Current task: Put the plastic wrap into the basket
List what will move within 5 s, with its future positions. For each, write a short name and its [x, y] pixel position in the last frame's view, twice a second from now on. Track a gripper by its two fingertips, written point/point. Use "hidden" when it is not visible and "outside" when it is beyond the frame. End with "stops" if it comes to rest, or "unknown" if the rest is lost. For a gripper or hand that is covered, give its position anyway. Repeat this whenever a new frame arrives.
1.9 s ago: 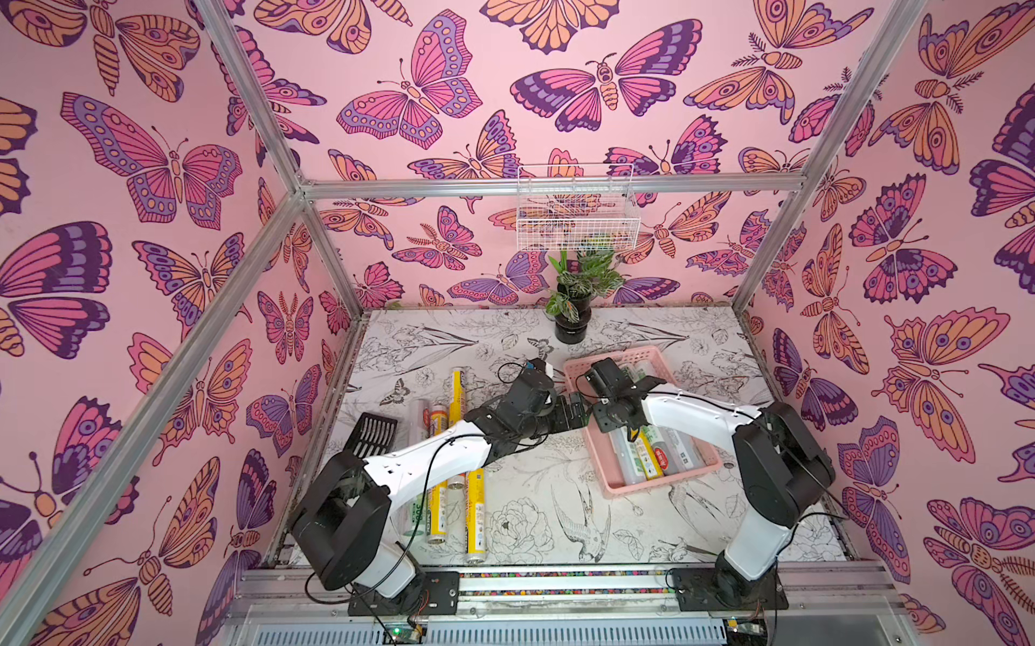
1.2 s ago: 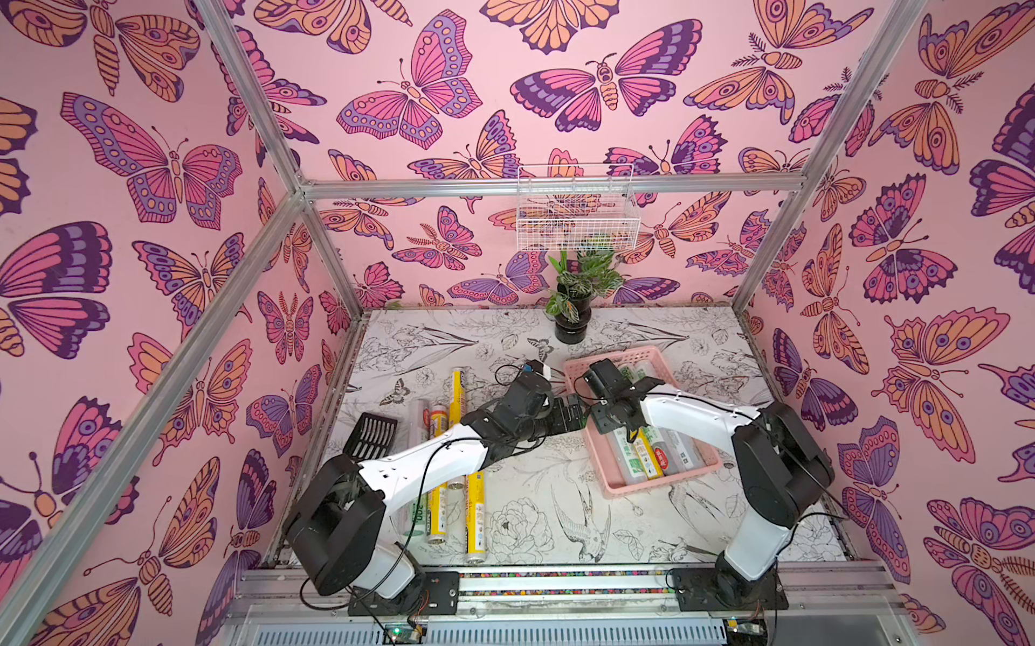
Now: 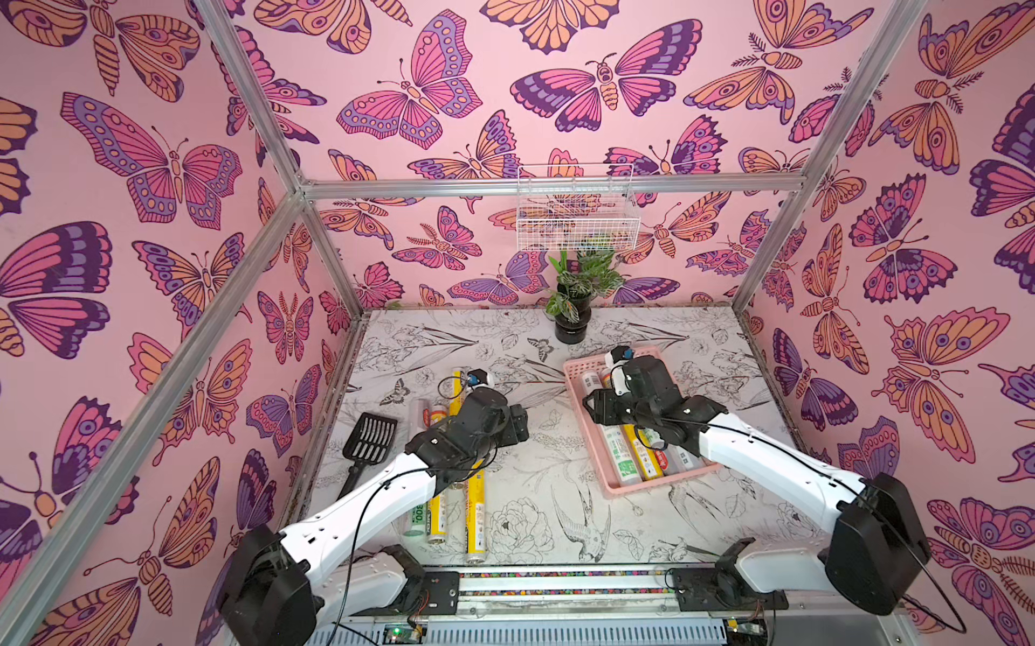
clear wrap roll with green label: [416, 470] [416, 470] [416, 470] [416, 470] [417, 469] [423, 461] [431, 456] [451, 427] [523, 413] [602, 404] [615, 415]
plain yellow wrap roll: [437, 473] [437, 473] [437, 473] [437, 473] [439, 473] [450, 472] [467, 466] [475, 465] stops
yellow wrap roll with orange end: [456, 426] [456, 426] [456, 426] [456, 426] [458, 426] [466, 425] [484, 421] [502, 416] stops
long yellow printed wrap roll: [475, 489] [475, 489] [475, 489] [475, 489] [478, 489] [490, 486] [539, 481] [577, 481] stops
robot's left gripper: [493, 421]/[525, 414] [453, 440]/[481, 428] [405, 463]/[424, 447] [398, 474]/[420, 457] [404, 464]/[427, 450] [408, 465]/[435, 450] [418, 462]/[437, 451] [441, 433]/[460, 424] [517, 406]/[536, 399] [597, 408]/[615, 399] [603, 408]/[622, 400]
robot's right gripper: [583, 402]/[604, 401] [551, 418]/[568, 415] [517, 436]/[533, 431] [491, 444]/[507, 438] [477, 451]/[494, 445] [479, 453]/[496, 446] [493, 441]/[511, 435] [550, 403]/[571, 401] [608, 398]/[629, 401] [640, 405]/[659, 412] [637, 413]/[655, 419]

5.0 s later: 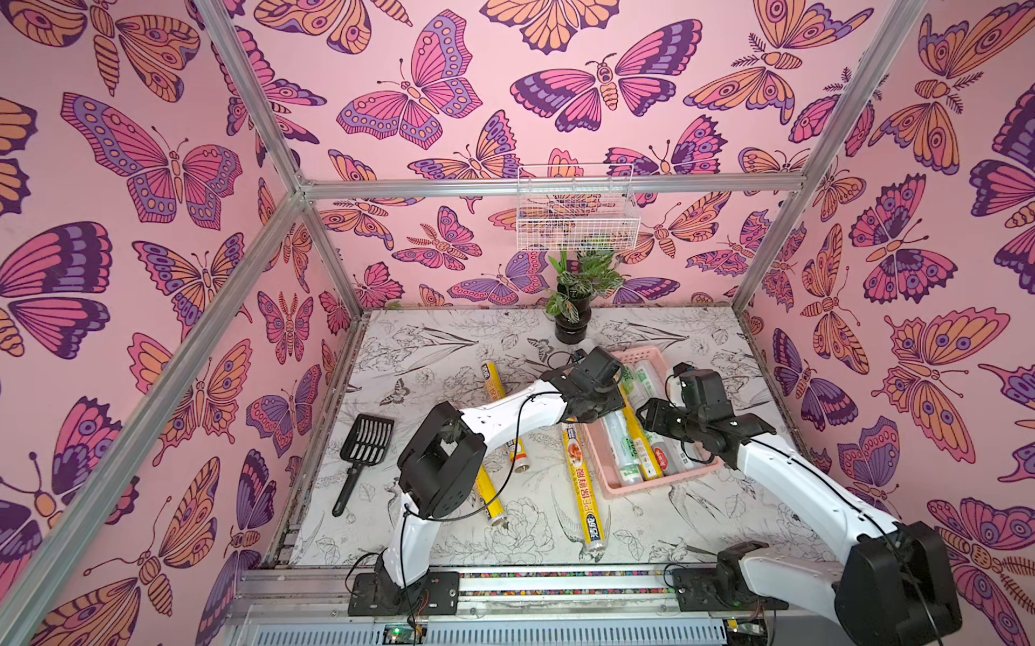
clear wrap roll with green label: [615, 415] [610, 420] [608, 422] [607, 423] [603, 425] [596, 428] stops
robot's left gripper: [603, 408]/[622, 400] [597, 421]/[617, 414] [594, 428]/[614, 419] [593, 428]/[614, 420] [592, 427]/[614, 420] [585, 423]/[624, 409] [558, 410]/[601, 402] [515, 454]/[547, 446] [456, 462]/[479, 445] [452, 466]/[475, 448] [458, 474]/[478, 462]
robot's right gripper: [637, 413]/[655, 419] [636, 413]/[654, 419] [630, 414]/[648, 419] [624, 414]/[642, 420] [622, 413]/[639, 420] [625, 412]/[641, 419] [648, 394]/[667, 399] [608, 415]/[627, 414] [564, 423]/[582, 419] [536, 434]/[554, 428] [536, 435]/[553, 429]

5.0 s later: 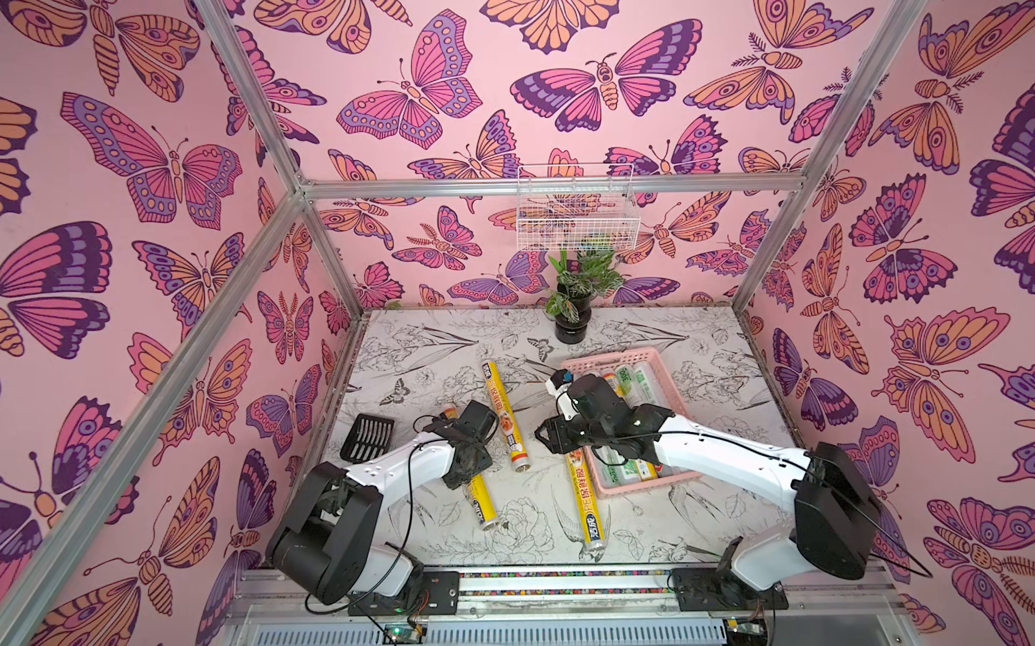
plain yellow wrap roll: [471, 467] [475, 455] [537, 399] [616, 389] [643, 388] [652, 397] [656, 404] [658, 408] stops
robot's left gripper: [458, 474]/[478, 461] [466, 462]/[483, 452] [532, 406]/[549, 399] [611, 395]/[629, 389] [640, 393]/[657, 386] [647, 402]/[662, 394] [649, 408]/[664, 399] [654, 411]/[669, 401] [655, 422]/[672, 412] [644, 423]/[668, 411] [598, 396]/[623, 390]
robot's right gripper: [536, 435]/[553, 429] [544, 428]/[563, 422] [609, 392]/[630, 392] [668, 389]/[689, 397] [678, 402]/[700, 410] [678, 403]/[700, 411] [676, 402]/[698, 411] [676, 404]/[698, 412] [676, 404]/[698, 412] [676, 402]/[699, 411] [648, 404]/[668, 408]

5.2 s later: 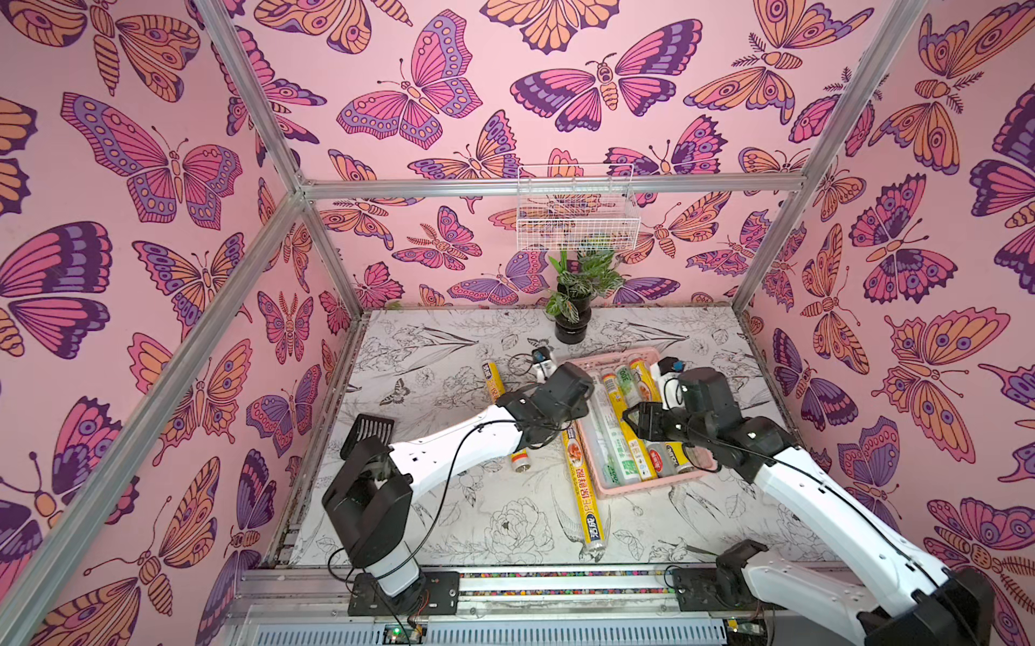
yellow wrap roll with orange end: [505, 415] [505, 415] [505, 415] [505, 415] [520, 409] [572, 399] [621, 407] [636, 410] stops
robot's left gripper: [556, 400]/[580, 393] [490, 416]/[514, 404] [492, 414]/[514, 404] [495, 415]/[511, 409] [502, 404]/[518, 398] [563, 390]/[581, 385] [618, 405]/[634, 398] [629, 407]/[644, 399] [633, 411]/[647, 403] [632, 421]/[647, 413] [627, 423]/[650, 412]
robot's right gripper: [623, 415]/[643, 416] [562, 420]/[581, 415] [557, 418]/[577, 413] [559, 417]/[579, 412] [578, 407]/[601, 402] [632, 393]/[657, 394] [649, 404]/[674, 407] [649, 412]/[674, 415] stops

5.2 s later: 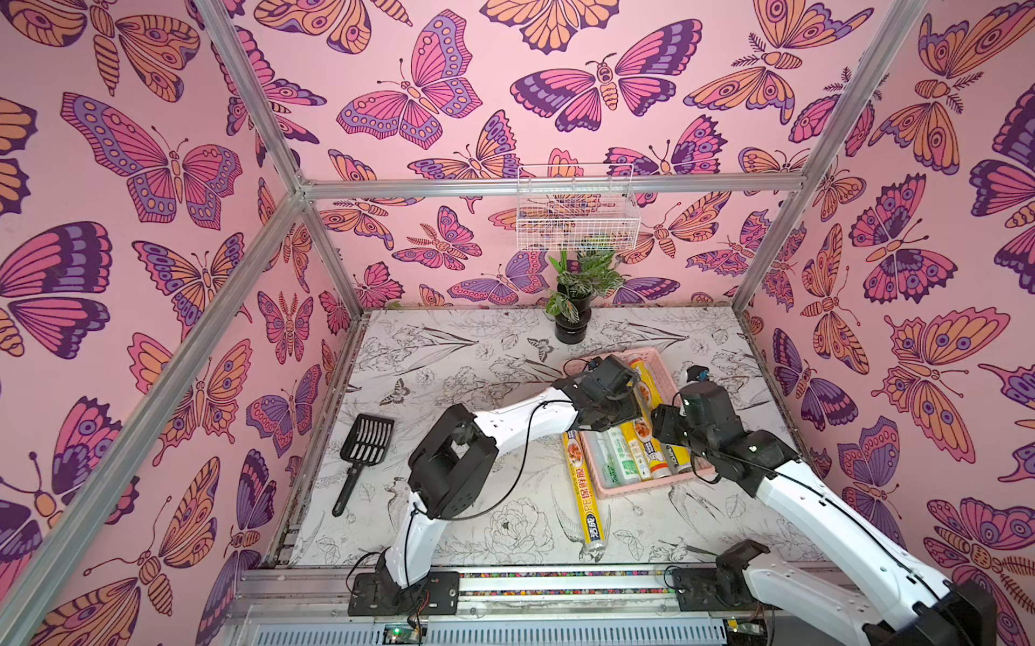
long yellow printed wrap roll: [582, 481] [582, 481] [582, 481] [582, 481] [574, 484] [567, 464] [587, 423] [610, 409] [617, 414] stops
robot's left gripper: [618, 418]/[641, 409] [567, 413]/[589, 407] [557, 451]/[581, 445] [562, 468]/[586, 460] [565, 469]/[582, 462] [549, 449]/[566, 442] [573, 408]/[589, 401] [599, 395]/[614, 387] [608, 405]/[622, 397] [610, 413]/[625, 403] [606, 414]/[626, 401]
robot's right gripper: [652, 414]/[676, 419] [621, 425]/[641, 426] [612, 418]/[632, 419] [604, 425]/[624, 425] [596, 436]/[615, 435] [612, 418]/[632, 417] [631, 406]/[654, 408] [636, 406]/[660, 409] stops

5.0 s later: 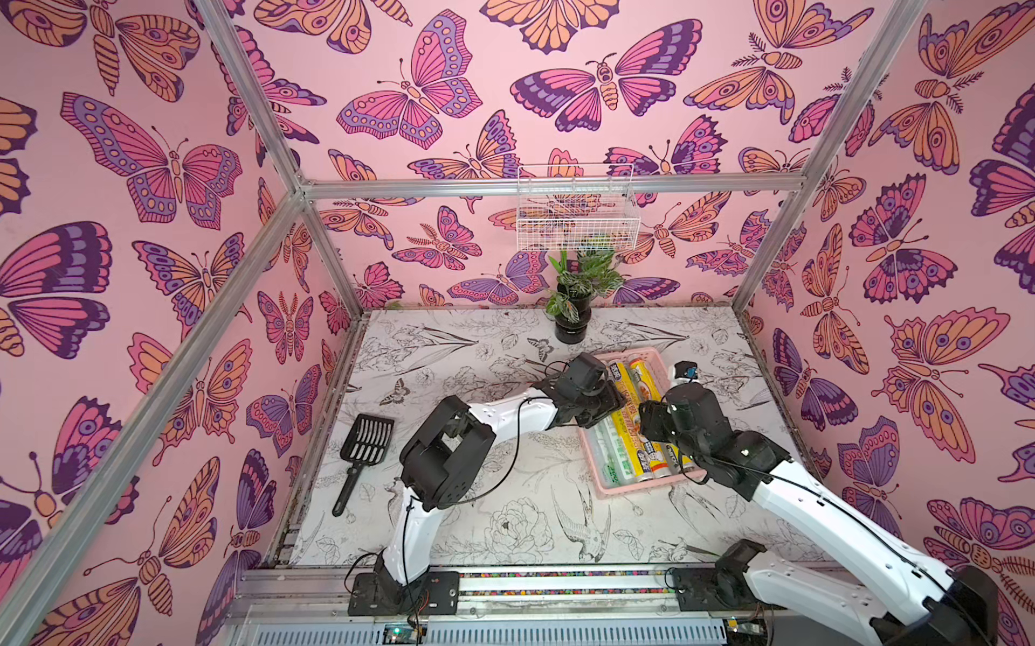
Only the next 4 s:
robot's left gripper: [607, 414]/[627, 401] [583, 395]/[606, 386] [536, 400]/[564, 395] [480, 398]/[513, 389] [401, 406]/[443, 391] [404, 393]/[446, 388] [392, 413]/[433, 408] [394, 400]/[434, 394] [394, 401]/[434, 394]
robot's right gripper: [640, 407]/[664, 410] [703, 399]/[726, 413] [679, 413]/[699, 428] [661, 414]/[681, 426] [712, 393]/[746, 406] [695, 391]/[728, 398] stops

